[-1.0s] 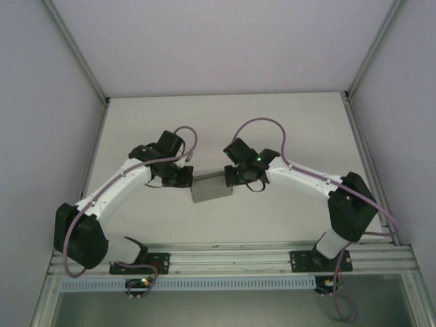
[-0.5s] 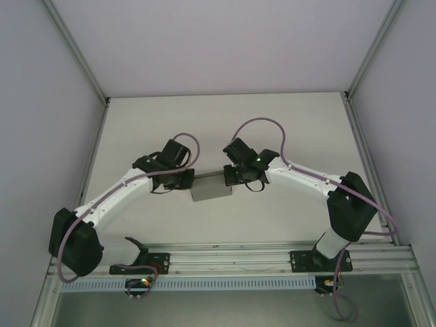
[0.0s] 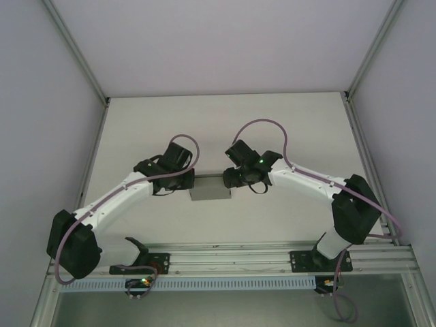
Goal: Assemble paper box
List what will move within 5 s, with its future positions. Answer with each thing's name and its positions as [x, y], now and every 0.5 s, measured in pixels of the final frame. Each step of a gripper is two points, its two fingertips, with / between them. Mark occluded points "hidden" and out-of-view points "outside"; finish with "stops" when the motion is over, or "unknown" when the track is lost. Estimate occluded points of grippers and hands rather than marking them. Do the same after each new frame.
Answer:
grey paper box: [210, 187] [213, 187] [214, 188] [212, 188] [212, 188] [211, 188] [210, 187] [212, 183] [217, 178] [222, 173] [225, 170]
robot's left gripper: [190, 181]/[190, 181] [192, 182]/[192, 182] [190, 184]/[200, 187] [176, 174]/[199, 170] [188, 182]/[199, 179] [190, 185]/[196, 183] [191, 184]/[192, 184] [187, 183]/[195, 180] [183, 183]/[197, 180] [179, 185]/[196, 182] [161, 172]/[184, 169]
robot's right gripper: [225, 180]/[236, 177] [222, 168]/[235, 165] [224, 175]/[235, 174] [223, 175]/[234, 174] [222, 177]/[233, 175] [222, 181]/[228, 177] [222, 179]/[226, 175] [215, 172]/[229, 160] [210, 187]/[213, 164] [212, 188]/[212, 177] [225, 167]/[225, 156]

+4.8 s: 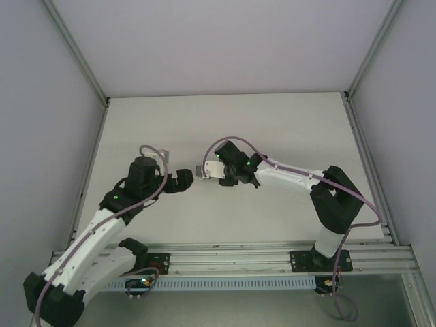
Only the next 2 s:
robot's left gripper: [168, 174]/[190, 173] [158, 175]/[181, 172] [151, 170]/[175, 165] [119, 169]/[143, 162] [122, 162]/[146, 157]
robot's right gripper: [219, 175]/[220, 165] [233, 174]/[231, 158] [231, 178]/[233, 152] [283, 159]/[307, 153] [289, 150]/[312, 149]

